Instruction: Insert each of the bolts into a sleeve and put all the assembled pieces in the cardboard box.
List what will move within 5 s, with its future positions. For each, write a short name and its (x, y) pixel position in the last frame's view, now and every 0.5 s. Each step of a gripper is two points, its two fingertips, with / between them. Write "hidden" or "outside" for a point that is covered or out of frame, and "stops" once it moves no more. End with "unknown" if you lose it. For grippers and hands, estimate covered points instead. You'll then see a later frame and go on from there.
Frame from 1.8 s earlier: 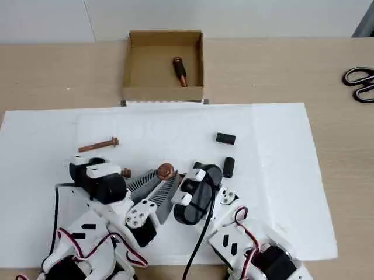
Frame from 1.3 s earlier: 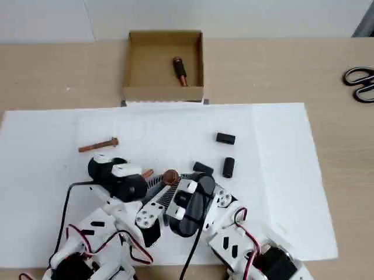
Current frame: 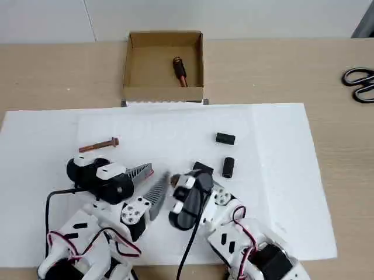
copper bolt: (180, 186) hidden hidden hidden hidden hidden (154, 81) stops
copper bolt with black sleeve: (180, 71) (180, 71) (180, 71) hidden hidden hidden hidden hidden hidden (195, 69) (195, 69)
left gripper: (151, 164)/(169, 171) (135, 159)/(148, 164) (119, 154)/(127, 156) (112, 152)/(118, 153) stops
right gripper: (178, 191)/(187, 183) (184, 150)/(194, 144) (190, 110)/(201, 104) (188, 86)/(200, 81) (181, 73)/(192, 69) (176, 66)/(191, 63) (176, 69)/(196, 65) (178, 82)/(197, 79) (178, 97)/(197, 94) (183, 142)/(195, 129) (190, 161)/(199, 145)

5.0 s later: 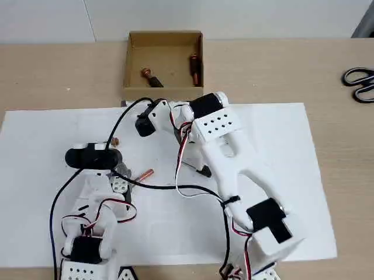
black sleeve: (203, 169) (203, 169) (203, 169) (203, 169) (203, 167) (205, 158) hidden hidden hidden hidden hidden
left gripper: (112, 152)/(118, 153) (112, 152)/(118, 153) (112, 152)/(118, 153) (112, 152)/(118, 153) (112, 152)/(118, 153) (112, 152)/(118, 153) (104, 151)/(110, 152) (91, 149)/(97, 150) (81, 133)/(90, 134) (84, 128)/(94, 135) (91, 131)/(97, 146)
right gripper: (190, 161)/(199, 145) (196, 166)/(204, 149) (197, 173)/(206, 156) (199, 175)/(206, 161) (200, 173)/(205, 162) (201, 163)/(207, 152) (224, 158)/(232, 152) (261, 157)/(273, 156) (266, 167)/(278, 168) (273, 176)/(285, 178) (278, 179)/(290, 182)

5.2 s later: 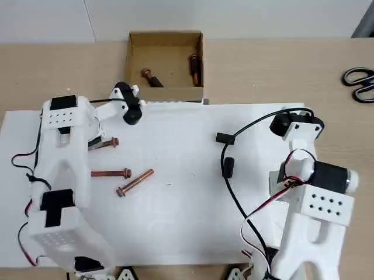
copper bolt: (99, 145) (99, 142) hidden hidden hidden hidden hidden (96, 109) (90, 142) (107, 159) (136, 166)
left gripper: (92, 133)/(96, 149) (95, 136)/(99, 150) (97, 135)/(100, 147) (99, 135)/(101, 144) (98, 132)/(100, 139) (93, 121)/(97, 128) (93, 108)/(100, 113) (91, 104)/(101, 106) (80, 132)/(92, 131) (91, 147)/(102, 145) (123, 152)/(134, 151)
right gripper: (278, 180)/(290, 183) (278, 180)/(290, 183) (278, 180)/(290, 183) (278, 180)/(290, 183) (278, 180)/(290, 183) (273, 179)/(285, 181) (264, 174)/(277, 174) (255, 170)/(269, 168) (241, 173)/(254, 169) (193, 180)/(204, 173) (171, 196)/(180, 187)

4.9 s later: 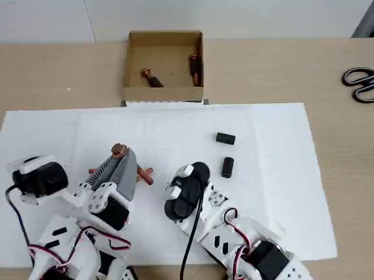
copper bolt: (133, 164) (150, 172) (152, 173) (157, 183) (163, 194) (165, 191) (170, 189) hidden hidden hidden (178, 61)
black sleeve: hidden hidden (167, 197) hidden hidden hidden hidden hidden hidden hidden (178, 62)
left gripper: (119, 151)/(130, 150) (140, 157)/(150, 157) (143, 159)/(153, 159) (149, 172)/(160, 174) (155, 185)/(167, 188) (157, 184)/(170, 190) (137, 175)/(160, 182) (125, 164)/(142, 169) (117, 153)/(123, 155) (121, 153)/(127, 155) (122, 153)/(128, 155)
right gripper: (172, 195)/(181, 186) (165, 199)/(174, 190) (162, 201)/(171, 192) (162, 202)/(171, 193) (162, 203)/(171, 194) (163, 201)/(173, 191) (167, 197)/(176, 187) (183, 173)/(193, 166) (202, 145)/(213, 139) (185, 95)/(196, 91) (174, 66)/(185, 61)

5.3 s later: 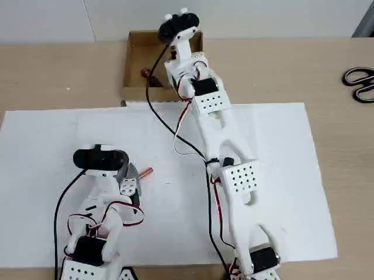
copper bolt: (176, 61) hidden (185, 76) stops
black sleeve: (176, 62) hidden (185, 79) stops
right gripper: (172, 66)/(184, 62) (176, 69)/(194, 65) (184, 77)/(203, 74) (193, 95)/(211, 93) (203, 125)/(221, 126) (207, 146)/(225, 149) (212, 151)/(231, 155) (215, 154)/(233, 158) (217, 159)/(233, 162) (219, 163)/(233, 167) (226, 169)/(239, 172)

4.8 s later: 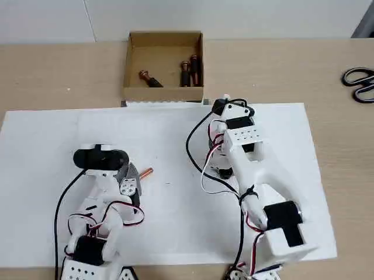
left gripper: (121, 153)/(127, 155) (116, 149)/(123, 150) (111, 145)/(119, 146) (108, 145)/(116, 147) (111, 163)/(117, 173) (110, 164)/(114, 177) (109, 164)/(110, 180) (106, 163)/(108, 178) (108, 165)/(109, 179) (113, 168)/(114, 179) (113, 170)/(114, 178)
right gripper: (220, 166)/(233, 169) (236, 172)/(248, 176) (251, 178)/(263, 183) (265, 184)/(276, 190) (274, 189)/(285, 195) stops

